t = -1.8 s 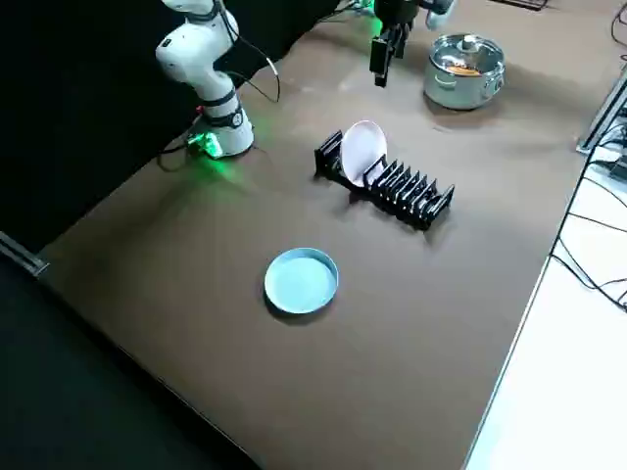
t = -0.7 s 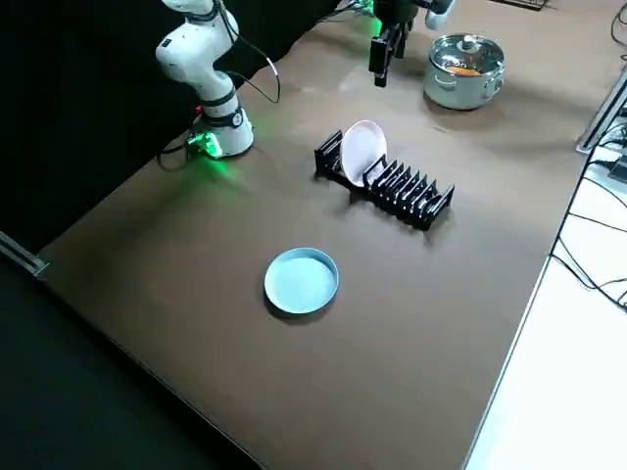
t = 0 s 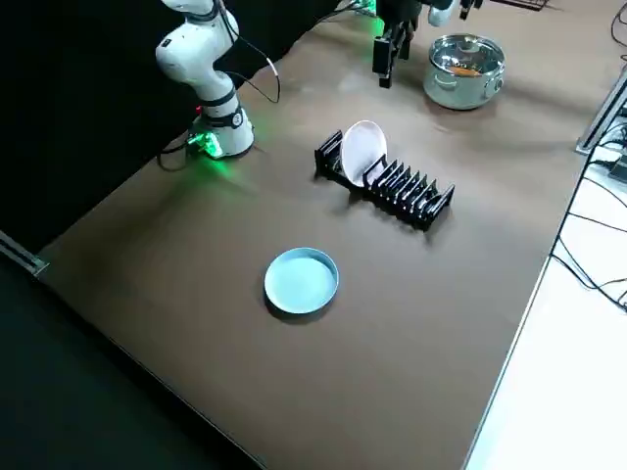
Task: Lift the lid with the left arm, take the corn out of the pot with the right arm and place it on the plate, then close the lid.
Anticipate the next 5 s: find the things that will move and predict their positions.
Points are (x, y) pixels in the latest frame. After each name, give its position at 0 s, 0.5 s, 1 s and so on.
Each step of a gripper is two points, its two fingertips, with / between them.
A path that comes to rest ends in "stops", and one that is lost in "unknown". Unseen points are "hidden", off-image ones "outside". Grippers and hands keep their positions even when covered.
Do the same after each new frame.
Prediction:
glass pot lid: (466, 54) (466, 54) (466, 54) (466, 54) (466, 54) (466, 54) (466, 54) (479, 22) hidden hidden hidden
left gripper: (385, 86)/(404, 58) (384, 88)/(402, 59) (384, 89)/(401, 61) (383, 92)/(400, 63) (384, 97)/(401, 68) (389, 95)/(404, 68) (394, 93)/(408, 68) (419, 81)/(432, 58) (446, 71)/(460, 48) (472, 62)/(489, 38) (479, 64)/(494, 41)
right gripper: (462, 20)/(477, 8) (463, 31)/(476, 19) (463, 42)/(476, 30) (463, 49)/(474, 38) (463, 49)/(472, 40) (464, 49)/(472, 40) (464, 48)/(471, 40) (477, 19)/(484, 11) outside outside outside

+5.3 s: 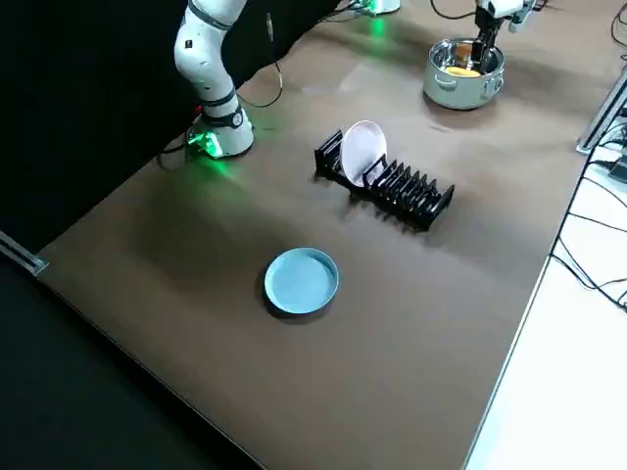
orange corn cob: (462, 73) (462, 73) (462, 73) (462, 73) (463, 72) (464, 68) (465, 64) (468, 55) (475, 34) (462, 59) (427, 139)
left gripper: (476, 69)/(489, 47) (468, 69)/(479, 51) (462, 72)/(472, 55) (457, 76)/(467, 61) (454, 78)/(464, 64) (456, 75)/(464, 61) (458, 71)/(465, 59) (461, 62)/(467, 50) (467, 43)/(474, 29) (453, 69)/(461, 54) (417, 146)/(427, 131)

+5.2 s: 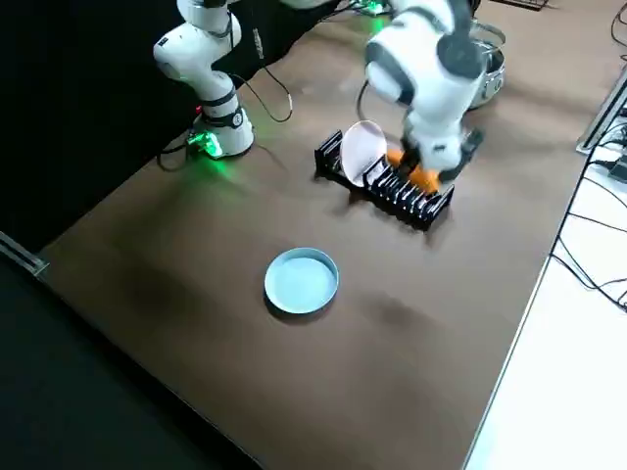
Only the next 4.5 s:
glass pot lid: (469, 36) (467, 47) (465, 53) stops
orange corn cob: (412, 170) (348, 224) (310, 256) hidden hidden (304, 273) stops
left gripper: (403, 177)/(413, 163) (338, 232)/(350, 217) (299, 267)/(311, 253) (298, 275)/(309, 261) (303, 273)/(315, 257) (317, 258)/(333, 235) (362, 175)/(379, 146) (388, 113)/(404, 82) (382, 94)/(397, 65) (375, 75)/(390, 47)
right gripper: (465, 26)/(472, 19) (463, 37)/(470, 30) (461, 44)/(468, 36) (461, 44)/(468, 36) (460, 45)/(467, 37) (460, 46)/(467, 38) (460, 47)/(470, 37) (460, 47)/(471, 36) outside outside

